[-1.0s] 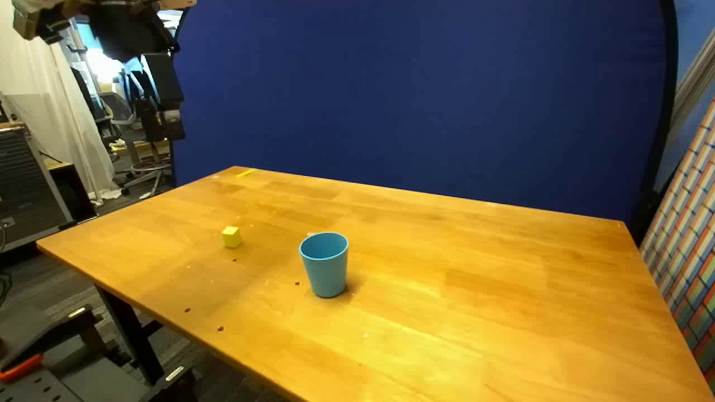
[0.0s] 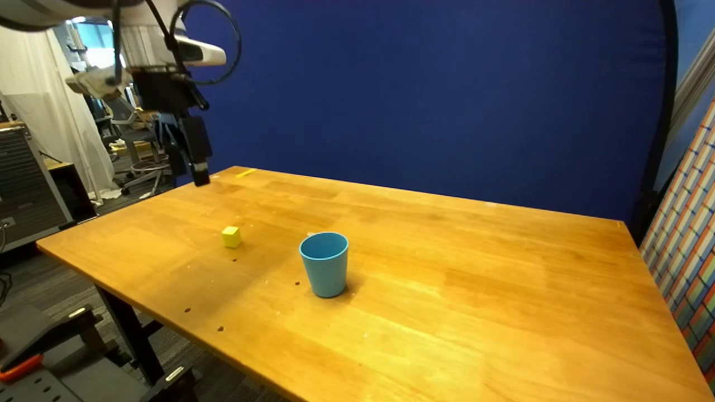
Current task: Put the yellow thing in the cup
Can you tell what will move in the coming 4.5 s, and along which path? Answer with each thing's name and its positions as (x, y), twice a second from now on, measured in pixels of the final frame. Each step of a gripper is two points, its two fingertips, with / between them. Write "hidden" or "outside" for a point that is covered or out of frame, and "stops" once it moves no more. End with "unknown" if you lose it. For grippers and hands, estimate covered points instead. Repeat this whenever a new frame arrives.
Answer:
small yellow cube: (231, 237) (231, 237) (231, 237) (230, 237) (235, 227) (243, 213) (250, 199) (288, 198) (312, 215) hidden
gripper: (202, 182)/(180, 174) (223, 232)/(197, 221) (244, 239)/(215, 231) (248, 242)/(229, 238) (235, 246)/(223, 241) (228, 243)/(222, 239) (248, 208)/(246, 203) (299, 204)/(300, 197) (322, 224)/(325, 215) (323, 240)/(328, 222)

